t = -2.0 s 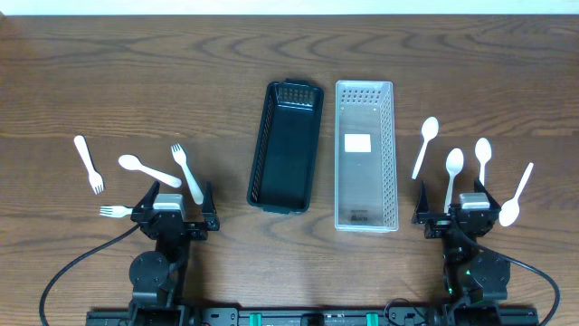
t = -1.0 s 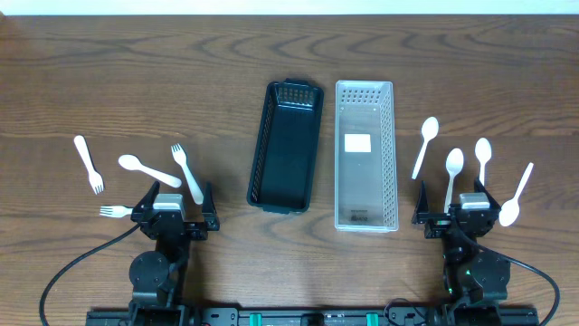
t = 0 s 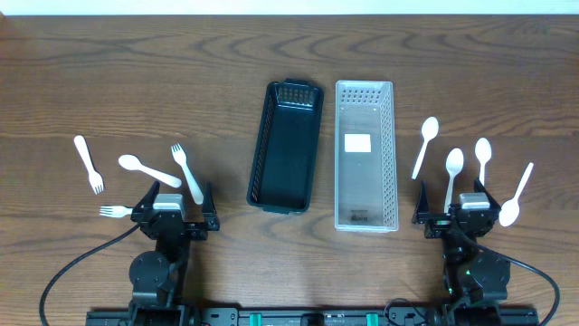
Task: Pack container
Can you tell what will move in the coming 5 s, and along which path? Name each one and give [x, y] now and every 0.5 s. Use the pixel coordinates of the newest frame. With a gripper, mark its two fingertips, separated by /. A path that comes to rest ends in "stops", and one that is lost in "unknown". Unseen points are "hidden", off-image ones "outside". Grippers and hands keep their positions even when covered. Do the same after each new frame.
robot's left gripper: [159, 183]/[207, 184] [159, 183]/[207, 184] [159, 183]/[207, 184] [159, 183]/[207, 184] [159, 183]/[207, 184] [159, 183]/[207, 184] [143, 162]/[195, 159] [150, 144]/[201, 139] [151, 148]/[202, 143] [151, 152]/[202, 147] [151, 152]/[202, 147]
robot's right gripper: [422, 180]/[473, 179] [422, 180]/[473, 179] [422, 180]/[473, 179] [422, 180]/[473, 179] [422, 180]/[472, 179] [422, 180]/[472, 179] [433, 170]/[484, 171] [439, 167]/[493, 172] [418, 144]/[464, 155] [406, 135]/[447, 148] [403, 138]/[441, 151]

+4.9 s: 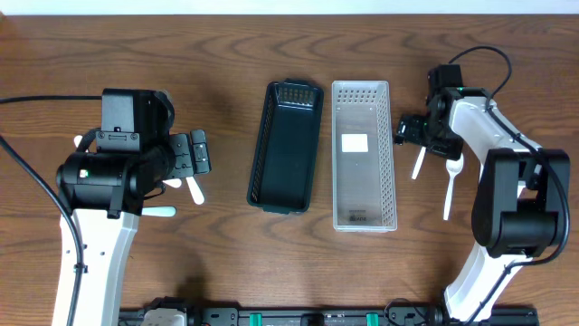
white plastic spoon: [425, 145] [425, 145] [425, 145] [430, 118] [375, 103] [361, 150] [355, 169] [352, 169] stops
robot's left gripper: [151, 152]/[202, 147] [151, 152]/[202, 147] [151, 152]/[202, 148] [151, 152]/[202, 148] [151, 152]/[202, 147] [151, 152]/[202, 148] [151, 153]/[202, 148] [151, 153]/[202, 148] [151, 153]/[202, 148] [156, 151]/[205, 147] [185, 162]/[213, 160]
robot's right gripper: [401, 140]/[440, 152] [411, 139]/[438, 149] [424, 141]/[424, 141] [427, 128]/[427, 128] [374, 103]/[374, 103] [353, 154]/[362, 154] [351, 153]/[352, 153] [332, 158]/[333, 158] [329, 155]/[332, 154] [370, 102]/[374, 102] [424, 74]/[430, 74]

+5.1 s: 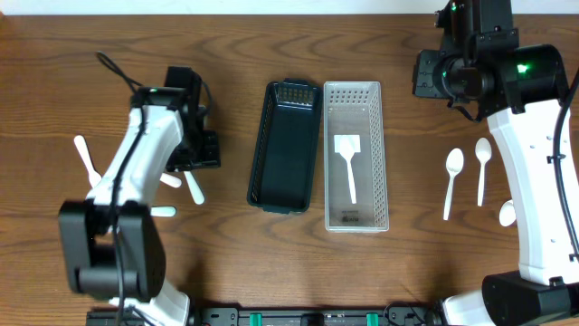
white plastic spoon: [451, 181] [451, 181] [451, 181] [451, 181] [451, 181] [451, 181] [451, 181] [451, 180] [440, 176] [410, 172] [381, 167]
robot's left gripper: [193, 167]/[215, 166] [229, 179]/[240, 180] [242, 185]/[253, 187] [224, 179]/[243, 182] [156, 147]/[203, 140] [137, 145]/[191, 137] [140, 148]/[193, 141] stops
robot's right gripper: [426, 76]/[431, 76] [430, 78]/[435, 78] [430, 78]/[435, 78] [430, 81]/[447, 83] [473, 105]/[522, 123] [434, 158]/[474, 172] [429, 169]/[466, 183] [446, 175]/[458, 180] [441, 174]/[441, 174] [394, 97]/[395, 97] [350, 152]/[361, 153]

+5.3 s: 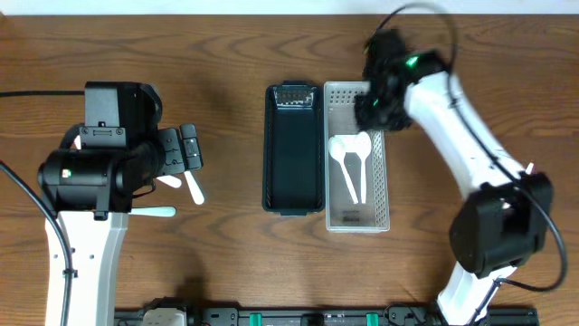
white plastic spoon: [482, 168] [482, 168] [482, 168] [482, 168] [477, 160] [453, 118] [422, 82] [354, 129] [353, 150] stops
robot's right gripper: [363, 121]/[379, 122] [512, 103]/[547, 117] [468, 160]/[503, 171] [461, 165]/[493, 175] [466, 171]/[483, 176] [469, 167]/[470, 168] [414, 92]/[414, 92] [347, 142]/[352, 141] [365, 106]/[382, 106] [561, 112]/outside [514, 180]/[543, 206]

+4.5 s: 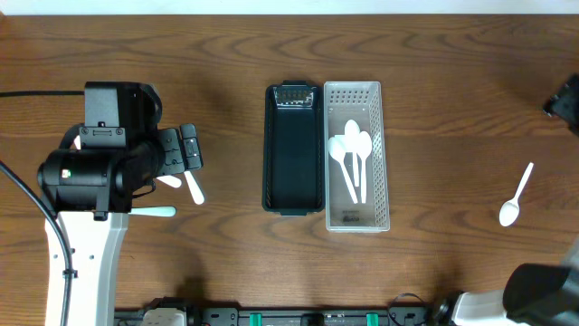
white plastic spoon: [516, 197] [516, 197] [516, 197] [514, 197] [506, 151] [403, 149] [349, 158] stops
robot's left gripper: [140, 150]/[193, 143] [140, 150]/[193, 143] [140, 150]/[193, 143] [140, 150]/[193, 143] [140, 150]/[193, 143] [140, 150]/[193, 143] [140, 150]/[193, 143] [132, 150]/[184, 139] [152, 142]/[194, 130] [165, 159]/[203, 147] [166, 167]/[203, 154]
robot's right gripper: [561, 112]/outside [514, 180]/[543, 206] [507, 190]/[526, 207] [514, 195]/[516, 197] [503, 137]/[504, 137] [381, 118]/[382, 118] [346, 147]/[357, 147] [401, 64]/[431, 64] [481, 71]/[517, 76] [482, 74]/[519, 78] [483, 75]/[521, 79]

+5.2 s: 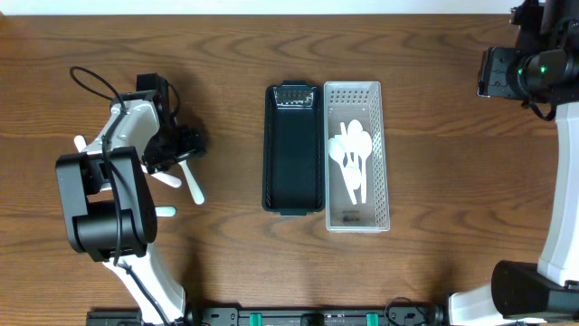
white plastic fork: [187, 174] [187, 174] [197, 151] [253, 140] [288, 145] [289, 157] [290, 168] stops
robot's left gripper: [168, 166]/[199, 154] [178, 160]/[188, 156] [180, 154]/[188, 151] [258, 109]/[268, 109] [288, 140]/[297, 140] [280, 136]/[302, 140] [91, 111]/[142, 97] [43, 160]/[82, 133] [69, 176]/[103, 154] [86, 175]/[111, 160] [99, 167]/[101, 166]
robot's right gripper: [483, 76]/[521, 80] [483, 78]/[520, 81] [484, 75]/[521, 79] [501, 72]/[539, 79] [497, 74]/[534, 81] [496, 75]/[533, 81] [495, 80]/[533, 86] [493, 87]/[531, 93] stops

